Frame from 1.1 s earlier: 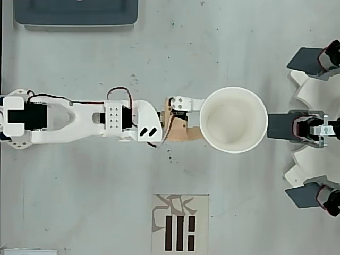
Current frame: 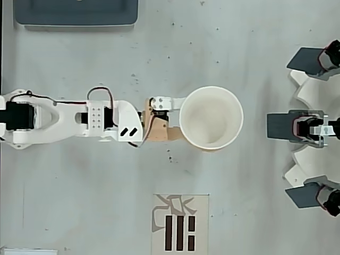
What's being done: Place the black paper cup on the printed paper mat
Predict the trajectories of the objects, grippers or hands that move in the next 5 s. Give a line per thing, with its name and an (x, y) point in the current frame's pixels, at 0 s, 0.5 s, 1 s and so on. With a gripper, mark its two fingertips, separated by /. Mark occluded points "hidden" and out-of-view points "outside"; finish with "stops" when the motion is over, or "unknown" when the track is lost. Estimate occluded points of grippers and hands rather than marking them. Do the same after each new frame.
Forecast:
black paper cup with white interior: (210, 118) (177, 120) (161, 125) (151, 146) (148, 175) (154, 209) (165, 230) (173, 241) (178, 244) (180, 244) (182, 243)
gripper: (212, 122)/(212, 120) (181, 123)/(181, 121) (168, 128)/(168, 127) (160, 145)/(160, 143) (153, 174)/(153, 173) (159, 209)/(159, 209) (171, 226)/(171, 226) (178, 238)/(179, 238) (182, 242)/(182, 241) (184, 241)/(184, 241) (185, 242)/(189, 236)

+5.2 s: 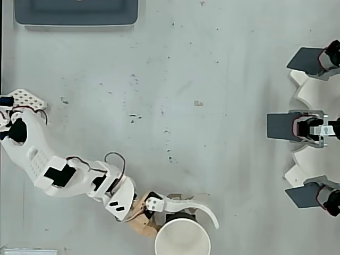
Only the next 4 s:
gripper: (184, 244)/(194, 230) outside/(186, 234) (142, 240)/(168, 211) (131, 219)/(153, 190) (136, 188)/(145, 166) (154, 129)/(154, 115) (183, 116)/(183, 101) (216, 114)/(216, 105) (233, 114)/(233, 113)

